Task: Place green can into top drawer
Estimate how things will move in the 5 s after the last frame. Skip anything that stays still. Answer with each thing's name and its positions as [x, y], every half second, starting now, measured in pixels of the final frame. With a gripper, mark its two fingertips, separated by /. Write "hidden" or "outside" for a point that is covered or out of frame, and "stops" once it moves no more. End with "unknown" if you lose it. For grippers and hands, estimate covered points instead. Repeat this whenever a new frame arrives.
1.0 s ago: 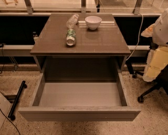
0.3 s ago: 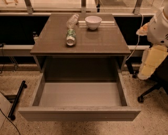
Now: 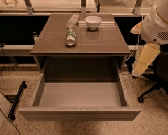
robot gripper with yellow fingers: [135, 75]/[132, 31] [130, 74]/[129, 32] [117, 69]/[119, 31] [102, 64]/[107, 30] [92, 60]/[99, 29] [84, 57]/[92, 28] [82, 56]/[91, 28] [73, 54]/[83, 28] [65, 51]/[75, 28] [61, 48]/[71, 28] [60, 46]/[70, 28]

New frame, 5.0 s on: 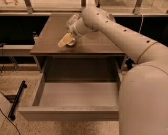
green can: [71, 37] [71, 36] [69, 35] [68, 33] [67, 31] [67, 35] [72, 44] [79, 60] [86, 76] [87, 84] [88, 87]
robot gripper with yellow fingers: [60, 46]/[70, 28] [62, 43]/[71, 30] [65, 41]/[72, 31] [67, 39]/[72, 31] [68, 37]/[72, 29] [70, 42]/[74, 32] [77, 52]/[80, 39] [85, 68]/[87, 55] [92, 84]/[94, 71] [91, 91]/[94, 79] [91, 95]/[95, 84]

